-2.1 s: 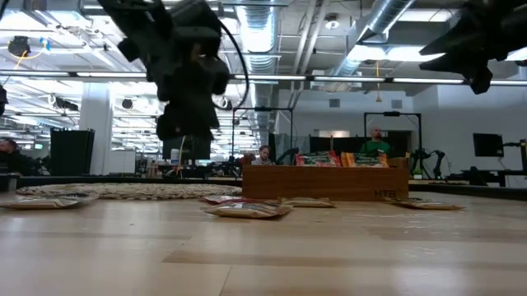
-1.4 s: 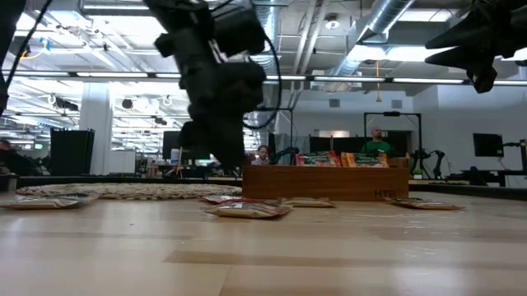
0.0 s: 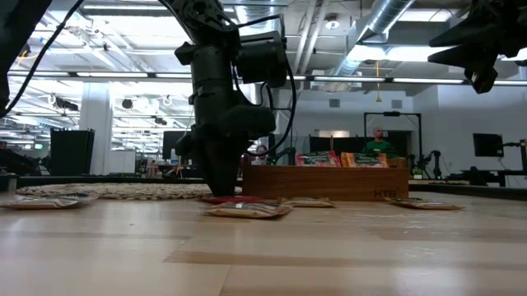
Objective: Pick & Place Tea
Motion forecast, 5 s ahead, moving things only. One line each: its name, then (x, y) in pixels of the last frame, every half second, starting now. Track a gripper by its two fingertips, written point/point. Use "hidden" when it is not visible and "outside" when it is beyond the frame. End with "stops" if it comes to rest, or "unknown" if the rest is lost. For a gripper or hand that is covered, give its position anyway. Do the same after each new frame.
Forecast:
red tea packet: (232, 200) (267, 133) (302, 66) (334, 20) (343, 38) (341, 40) (340, 42) (339, 45) (338, 50) (327, 77) (309, 123)
robot's left gripper: (214, 208)/(221, 208) (217, 202)/(217, 202) (251, 71)/(251, 71) (325, 10)/(325, 10) (337, 26)/(337, 26) (335, 26)/(335, 26) (334, 27)/(334, 27) (333, 28)/(333, 28) (315, 38)/(316, 39) (231, 74)/(233, 77) (198, 82)/(201, 83)
robot's right gripper: (430, 47)/(427, 59) (430, 47)/(427, 59) (428, 33)/(426, 47) outside/(404, 19) (370, 8)/(368, 28) (339, 14)/(340, 32) (333, 30)/(333, 39) (335, 36)/(335, 37) (336, 38)/(336, 38) (328, 65)/(328, 65) (307, 119)/(307, 119)

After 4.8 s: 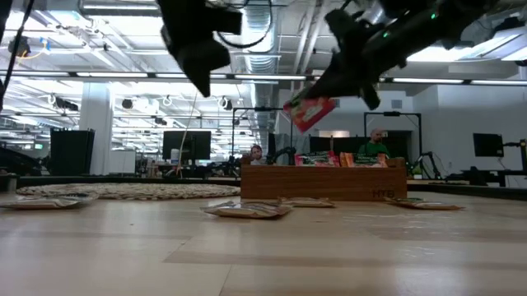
red tea packet: (310, 109) (308, 146) (310, 155) (312, 158) (316, 161) (317, 162) (317, 162) (317, 169) stops
robot's left gripper: (205, 91)/(207, 94) (194, 61)/(197, 59) (189, 61)/(192, 59) (190, 61)/(192, 59) (189, 61)/(191, 59) (188, 62)/(190, 60) (189, 62)/(190, 59) (190, 60)/(192, 58) (191, 60)/(192, 58) (191, 60)/(193, 57) (194, 57)/(195, 55)
robot's right gripper: (308, 96)/(308, 96) (308, 134)/(308, 134) (307, 142)/(307, 142) (306, 143)/(306, 143) (301, 144)/(307, 148) (310, 131)/(313, 133) (322, 155)/(322, 155) (329, 161)/(329, 161) (322, 147)/(322, 147) (317, 165)/(317, 165) (328, 131)/(328, 131)

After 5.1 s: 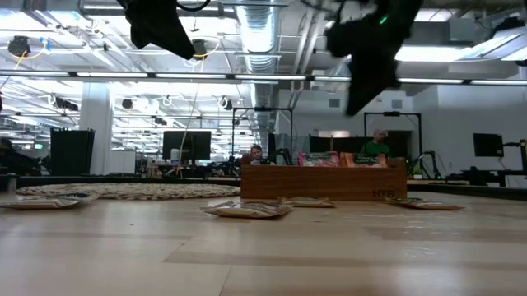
robot's left gripper: (193, 57)/(195, 54) (191, 56)/(192, 53) (191, 56)/(193, 52) (192, 59)/(194, 55) (193, 80)/(195, 77) stops
robot's right gripper: (347, 117)/(347, 117) (518, 67)/(518, 67) outside outside outside outside outside outside outside outside outside

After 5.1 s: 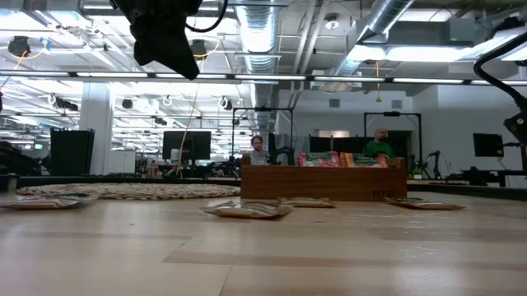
beige tea packet: hidden hidden (348, 40) (321, 35) (300, 35) (292, 21) (291, 19) (285, 45) (278, 79) (275, 111) (278, 142)
robot's left gripper: (196, 78)/(198, 75) (238, 29)/(240, 23) outside outside (297, 13)/outside (295, 17)/outside (295, 15)/outside (297, 3)/(297, 3) (285, 48)/(285, 48) (272, 93)/(272, 93) (277, 124)/(277, 124)
robot's right gripper: outside outside (413, 62)/(413, 62) (338, 13)/(338, 13) (324, 30)/(324, 30) (317, 10)/(317, 10) (316, 11)/(316, 11) (315, 10)/(315, 10) (349, 27)/(348, 37) (378, 42)/(374, 50) (394, 39)/(389, 46)

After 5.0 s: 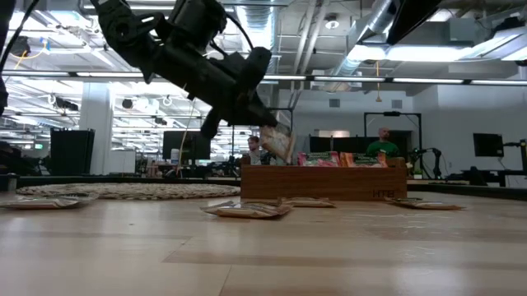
beige tea packet: (278, 142) (273, 150) (270, 157) (270, 163) (270, 165) (272, 165) stops
robot's left gripper: (277, 124)/(277, 124) (272, 135)/(272, 135) (273, 140)/(273, 140) (270, 146)/(270, 146) (269, 147)/(272, 145) (270, 142)/(279, 137) (262, 90)/(267, 81) (246, 74)/(249, 60) (229, 99)/(234, 87) (227, 107)/(232, 97) (224, 111)/(230, 102)
robot's right gripper: (394, 39)/(389, 46) (394, 35)/(390, 42) (390, 35)/(387, 41) (388, 33)/(385, 39) (388, 33)/(385, 39) (387, 33)/(384, 40) (401, 43)/(396, 49) (441, 102)/(433, 104) (434, 133)/(435, 141) (418, 157)/(435, 165) (438, 211)/(454, 210)

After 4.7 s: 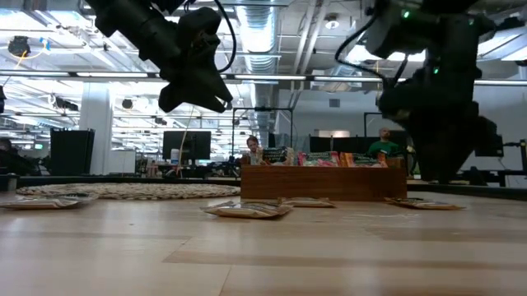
orange tea packet: (424, 204) (426, 203) (493, 206) (497, 208) (498, 208) (499, 209) (509, 208) (513, 208) (515, 208) (516, 208) (505, 210)
robot's left gripper: (226, 110)/(231, 100) (223, 112)/(228, 103) (222, 113)/(228, 104) (231, 99)/(236, 89) (231, 98)/(236, 88) (230, 97)/(235, 86) (230, 97)/(235, 85) (233, 94)/(237, 83) (233, 94)/(237, 82) (232, 92)/(236, 79) (232, 90)/(235, 77)
robot's right gripper: (426, 182)/(442, 185) (448, 219)/(463, 216) (511, 212)/(518, 205) (500, 185)/(514, 180) (495, 223)/(508, 215) (496, 223)/(506, 218) (502, 193)/(513, 187) (500, 222)/(511, 216) outside (525, 224)/outside (520, 222)/outside

